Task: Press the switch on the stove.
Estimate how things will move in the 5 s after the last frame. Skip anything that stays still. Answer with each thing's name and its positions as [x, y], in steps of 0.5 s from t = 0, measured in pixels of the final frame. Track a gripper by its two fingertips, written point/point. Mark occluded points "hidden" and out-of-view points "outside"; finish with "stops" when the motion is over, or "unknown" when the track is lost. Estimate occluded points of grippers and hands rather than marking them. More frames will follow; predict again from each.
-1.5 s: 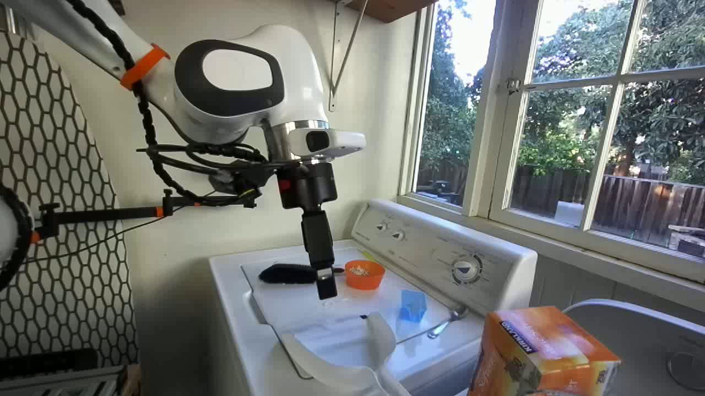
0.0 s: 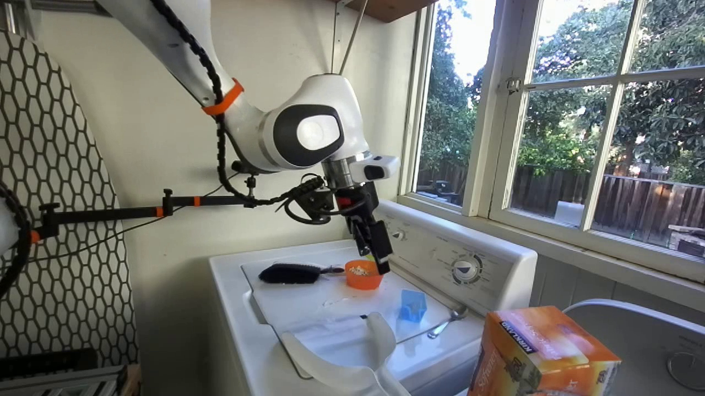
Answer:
gripper: [385, 272]/[366, 256] [397, 267]/[376, 252] [405, 257]/[383, 243] [409, 254]/[387, 239] [411, 254]/[388, 240] [402, 253]/[380, 241] [413, 258]/[395, 248] [416, 251]/[411, 249] [421, 252]/[421, 252] [427, 251]/[427, 251] [431, 253]/[431, 253]

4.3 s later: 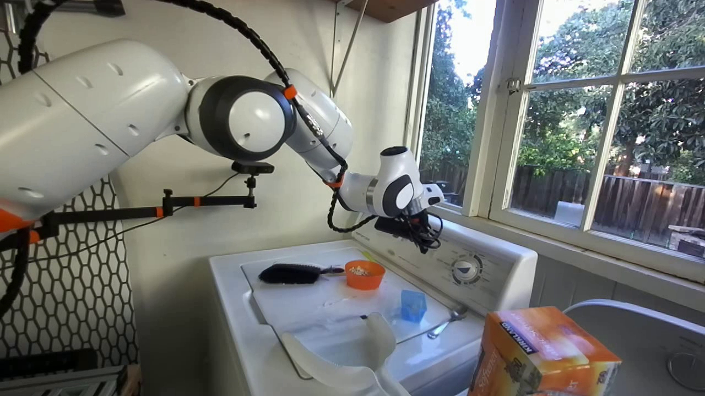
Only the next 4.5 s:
gripper: [425, 252]/[425, 252] [430, 252]/[430, 252] [433, 255]/[432, 255] [433, 255]/[433, 255] [435, 252]/[435, 252] [438, 250]/[438, 250] [436, 239]/[436, 239] [425, 233]/[422, 233] [410, 236]/[408, 236] [409, 240]/[392, 237]

